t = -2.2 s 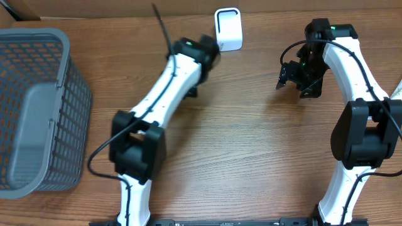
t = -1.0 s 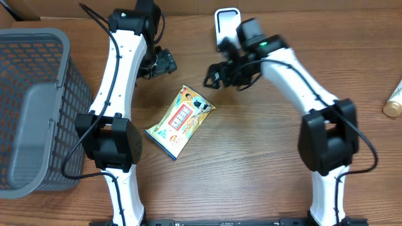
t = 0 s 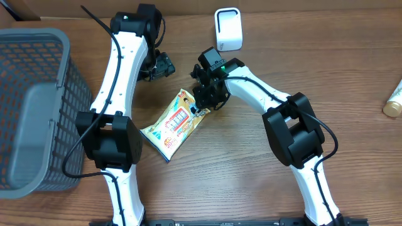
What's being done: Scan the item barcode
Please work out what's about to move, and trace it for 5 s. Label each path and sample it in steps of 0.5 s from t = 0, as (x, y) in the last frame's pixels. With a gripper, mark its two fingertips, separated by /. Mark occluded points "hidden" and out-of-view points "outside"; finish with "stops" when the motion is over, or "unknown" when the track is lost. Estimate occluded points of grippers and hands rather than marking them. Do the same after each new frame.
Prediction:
yellow snack bag: (175, 124) (200, 108) (217, 95) (219, 95) (221, 95) (220, 96) (219, 97) (215, 100) stops
robot's left gripper: (135, 89)/(163, 76) (142, 93)/(170, 82) (172, 104)/(196, 93) (192, 101)/(197, 98) (191, 101)/(191, 101) (180, 94)/(183, 93) (167, 95)/(191, 82) stops
robot's right gripper: (198, 106)/(198, 106) (239, 89)/(239, 89) (245, 91)/(245, 91) (229, 94)/(252, 98) (230, 96)/(251, 95) (230, 124)/(256, 117) (237, 57)/(241, 56) (241, 91)/(241, 91) (242, 90)/(246, 90) (217, 98)/(237, 94) (215, 105)/(227, 103)

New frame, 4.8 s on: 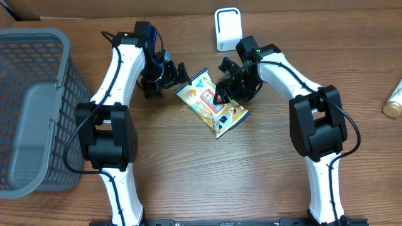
yellow snack bag: (212, 103) (212, 99) (212, 95) (215, 81) (232, 24) (229, 14) (290, 30) (351, 46) (400, 60) (400, 71) (367, 64)
robot's right gripper: (215, 104)/(229, 101) (209, 102)/(224, 100) (210, 104)/(211, 104) (226, 80)/(226, 80) (242, 23)/(242, 23) (238, 17)/(238, 17) (233, 18)/(233, 18) (325, 15)/(325, 15) outside outside (387, 38)/(387, 38)

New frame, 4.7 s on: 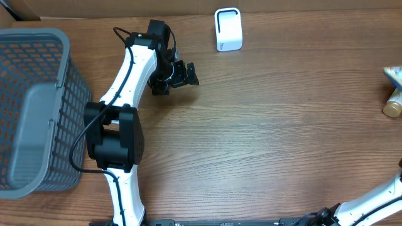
yellow snack bag: (401, 75) (345, 57) (289, 39) (232, 21) (342, 23) (393, 68) (401, 80) (401, 72) hidden hidden hidden
robot's right gripper: outside (323, 20)/(323, 21) (246, 26)/(246, 26) (243, 23)/(243, 23) (356, 16)/(356, 16) outside outside outside (384, 60)/outside (320, 89)/(346, 104) (322, 119)/(355, 131)

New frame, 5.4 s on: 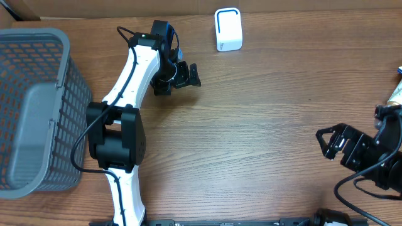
robot's right gripper: (318, 135)/(350, 149) (318, 140)/(351, 156) (316, 145)/(350, 160) (296, 129)/(326, 132) (291, 131)/(323, 120) (284, 137)/(316, 124) (290, 132)/(324, 123) (293, 129)/(327, 122) (294, 130)/(328, 124) (297, 128)/(332, 125) (298, 128)/(333, 125)

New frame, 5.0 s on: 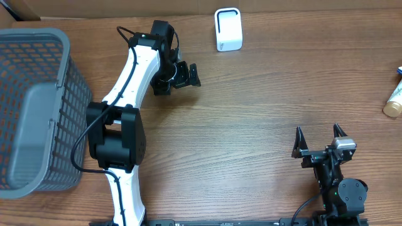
robot's left gripper: (171, 92)/(197, 84) (171, 92)/(197, 84) (171, 92)/(197, 84) (171, 92)/(197, 84) (171, 92)/(197, 84) (167, 86)/(195, 81) (158, 85)/(189, 88) (131, 121)/(164, 124) (127, 130)/(159, 133) (116, 129)/(150, 130) (112, 133)/(144, 130)

